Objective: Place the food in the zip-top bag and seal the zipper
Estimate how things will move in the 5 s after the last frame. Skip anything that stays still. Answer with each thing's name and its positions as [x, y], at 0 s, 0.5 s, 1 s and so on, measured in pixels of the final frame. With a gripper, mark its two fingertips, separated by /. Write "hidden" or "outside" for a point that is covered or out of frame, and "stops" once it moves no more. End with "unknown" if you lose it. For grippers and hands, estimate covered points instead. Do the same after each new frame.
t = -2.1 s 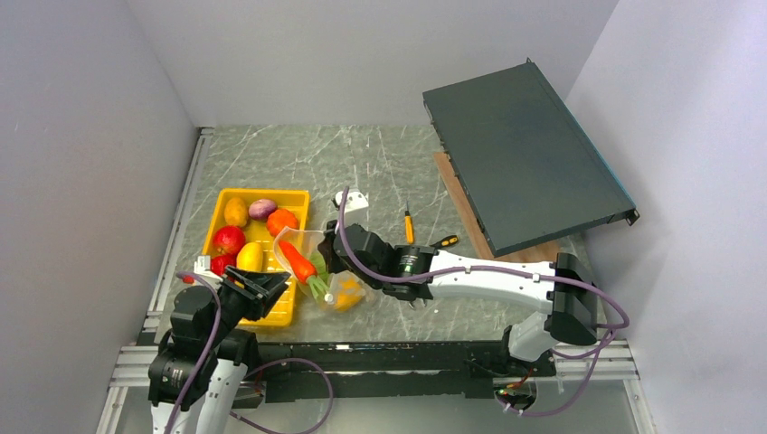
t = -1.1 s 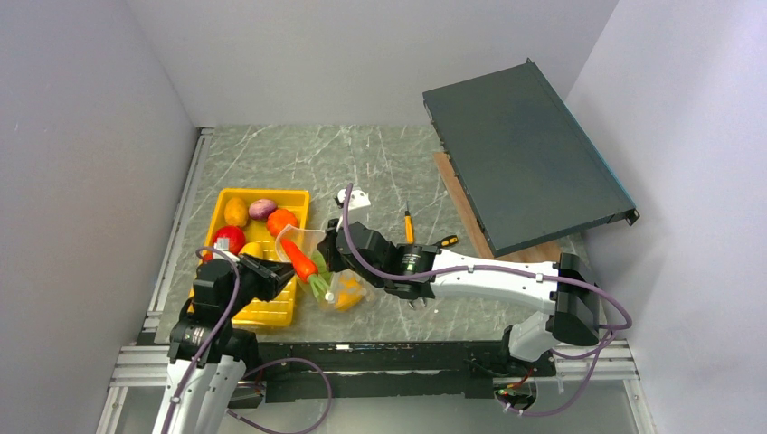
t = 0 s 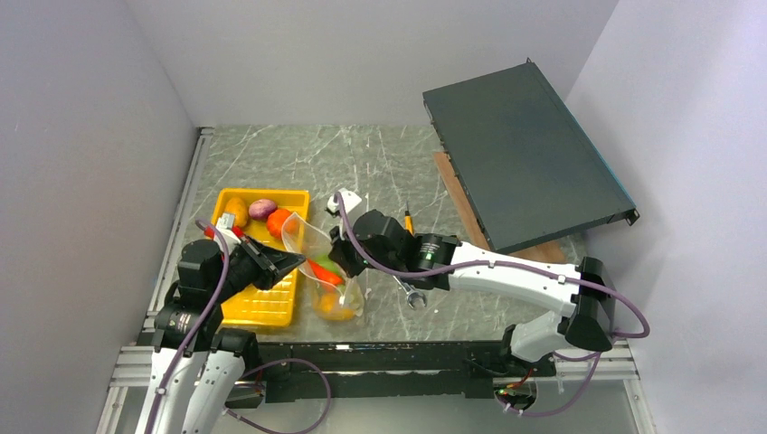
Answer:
clear zip-top bag: [326, 271] [329, 273] [341, 273] [351, 271] [355, 269] [353, 269] [352, 269] [352, 269] [352, 269] [353, 270] [360, 269]
orange carrot: [326, 275] [328, 283] [341, 281] [351, 278] [355, 275] [353, 275] [351, 275] [352, 275] stops
green vegetable: [327, 264] [331, 269] [343, 264] [353, 260] [356, 259] [354, 259] [353, 258] [354, 258] [354, 259] [357, 259] [361, 263]
small yellow-orange food piece: [334, 307] [331, 313] [353, 305] [370, 297] stops
yellow mango: hidden hidden [249, 263] [249, 263] [249, 263] [249, 266] [250, 267] [261, 257] [288, 237] [322, 240] [350, 245]
robot's left gripper: [303, 256]/[303, 256] [304, 254]/[304, 254] [290, 270]/[303, 253] [248, 265]/[282, 250] [229, 242]/[266, 239] [232, 252]/[264, 252] [242, 257]/[261, 258] [242, 240]/[263, 237] [277, 229]/[290, 230] [314, 232]/[320, 235] [341, 236]/[353, 240]
robot's right gripper: [329, 257]/[330, 256] [341, 261]/[341, 261] [359, 256]/[359, 256] [365, 251]/[365, 251] stops

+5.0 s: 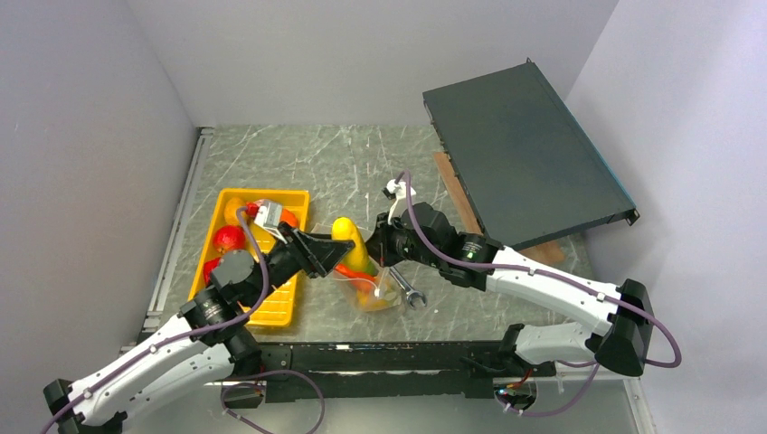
yellow mango: [350, 245] [353, 248] [371, 263] [373, 264] [373, 264] [372, 266] stops
red bell pepper: [217, 272] [217, 272] [217, 272] hidden [222, 276] [222, 276] [222, 276] [222, 276] [222, 278] [230, 271] [261, 233]
robot's left gripper: [341, 236]/[352, 241] [339, 243]/[356, 245] [333, 253]/[357, 252] [273, 241]/[310, 238] [214, 242]/[254, 235] [203, 254]/[241, 251] [205, 258]/[242, 251] [206, 273]/[241, 261] [203, 280]/[236, 268] [216, 272]/[240, 264] [239, 240]/[265, 236]

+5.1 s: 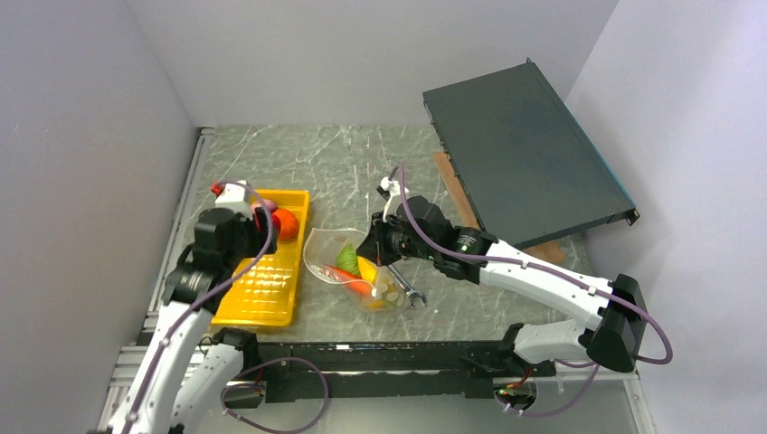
red bell pepper: [266, 227] [305, 234] [316, 241] [334, 254] [347, 267] stops
robot's left gripper: [248, 232]/[274, 231] [299, 231]/[316, 246] [310, 234]/[323, 257] [324, 240]/[337, 264] [314, 234]/[334, 260] [248, 222]/[286, 228] [200, 240]/[239, 226] [241, 215]/[274, 204] [261, 226]/[285, 211] [268, 233]/[288, 217] [268, 231]/[282, 222]

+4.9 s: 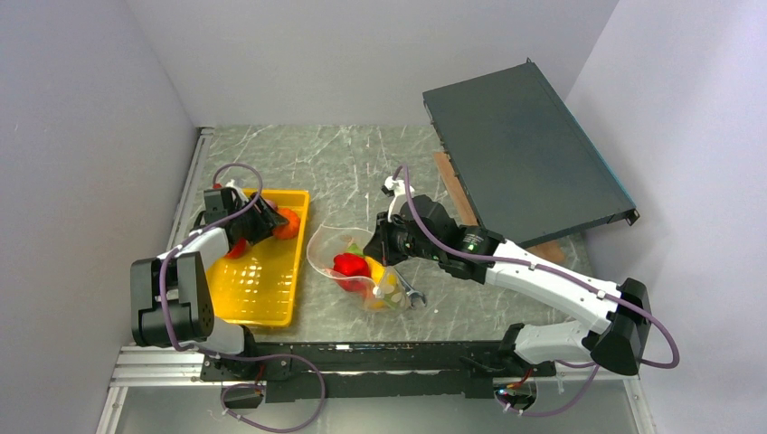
clear zip-top bag: [358, 269] [358, 271] [358, 271] [359, 271] [361, 271] [362, 271] [361, 272] [362, 273] [347, 284] [355, 275] [353, 280]
orange carrot: [354, 285] [354, 288] [354, 289] [354, 289] [354, 289] [355, 289] hidden hidden [328, 300] hidden hidden
green vegetable: [354, 255] [354, 257] [352, 258] hidden hidden hidden [355, 260] [356, 261] [315, 299] [351, 267] [351, 270]
small yellow-orange food piece: [375, 300] [376, 301] [376, 302] [376, 302] [376, 302] [378, 301] [381, 302] [382, 302] [343, 326] [370, 310] hidden
yellow mango: [378, 273] [378, 273] [374, 272] [371, 272] [371, 271] [374, 270] [376, 270] [378, 271] [368, 298] [373, 272] [367, 275]
red bell pepper: [351, 271] [351, 273] [350, 276] [350, 277] [351, 278] [352, 279] [356, 281] [360, 281] [348, 290] [359, 289] [358, 295]
small orange pumpkin: [284, 223] [265, 215] [290, 234] [316, 246] [334, 252] [336, 256] [332, 264] [334, 265] [336, 253] [337, 261] [336, 266]
robot's left gripper: [273, 231]/[286, 221] [253, 224]/[269, 216] [272, 237]/[284, 235] [284, 249]/[294, 245] [317, 254]/[332, 253] [312, 252]/[342, 250] [293, 253]/[314, 251] [309, 272]/[316, 271] [320, 258]/[320, 258] [320, 267]/[320, 267] [316, 275]/[316, 275]

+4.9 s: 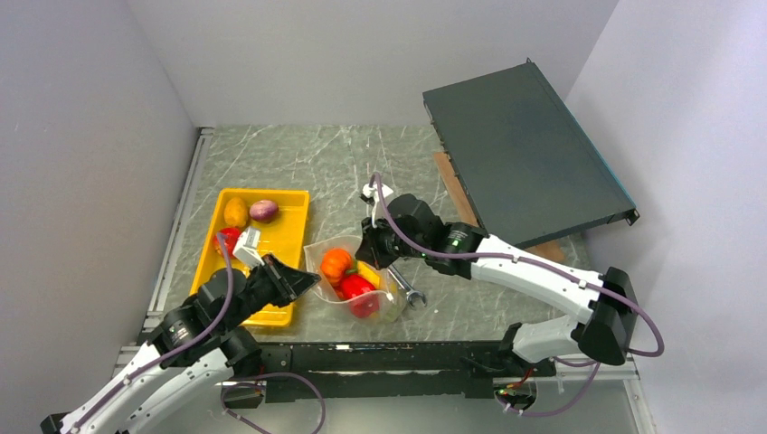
small orange pumpkin: [337, 265] [330, 271] [330, 267] [327, 266] [319, 268] stops
robot's left gripper: [318, 275]/[318, 275] [309, 272]/[309, 272] [314, 268]/[314, 268] [311, 265]/[311, 265] [298, 257]/[304, 256] [345, 246]/[358, 270] [378, 249]/[373, 296] [377, 257]/[371, 289] [370, 268]/[368, 281] [370, 271]/[370, 271] [369, 264]/[369, 264]
robot's right gripper: [356, 256]/[357, 255] [357, 290]/[378, 260] [375, 322]/[397, 285] [381, 300]/[393, 287] [386, 284]/[388, 281] [376, 284]/[378, 281] [377, 282]/[379, 279] [376, 285]/[377, 282] [374, 285]/[376, 282] [379, 278]/[391, 261] [373, 281]/[381, 267]

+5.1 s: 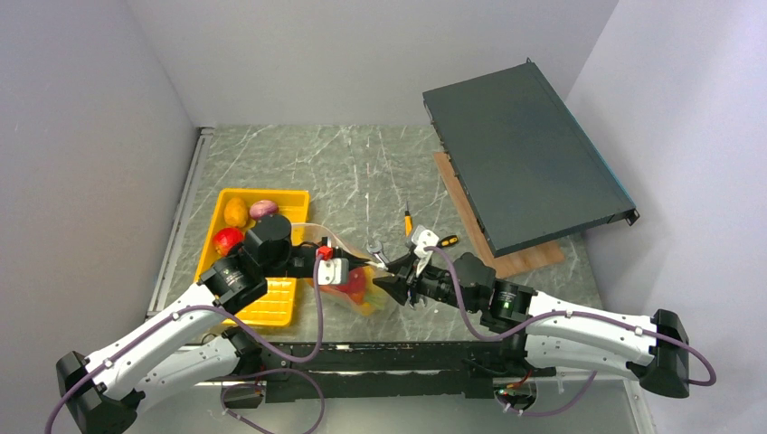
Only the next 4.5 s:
small yellow-orange food piece: [364, 306] [366, 307] [369, 308] [371, 309] [372, 309] [383, 307] [385, 309] [384, 312] stops
yellow mango: [373, 282] [374, 282] [372, 285] [377, 291] [379, 290] [388, 280] [391, 284] [391, 292] stops
small orange pumpkin: [320, 267] [320, 268] [321, 270] [322, 272] [322, 272] [332, 279] stops
robot's left gripper: [369, 263]/[369, 263] [369, 261]/[369, 261] [375, 256]/[372, 286] [377, 270]/[376, 280] [378, 272]/[378, 272] [376, 263]/[376, 263] [369, 263]/[369, 264] stops
robot's right gripper: [373, 279]/[380, 267] [375, 267]/[376, 267] [373, 275]/[373, 275] [371, 276]/[372, 276] [372, 276]/[372, 275] [387, 266]/[388, 266] [391, 275]/[396, 268] [378, 275]/[388, 258] [372, 283]/[381, 265] [378, 273]/[379, 272]

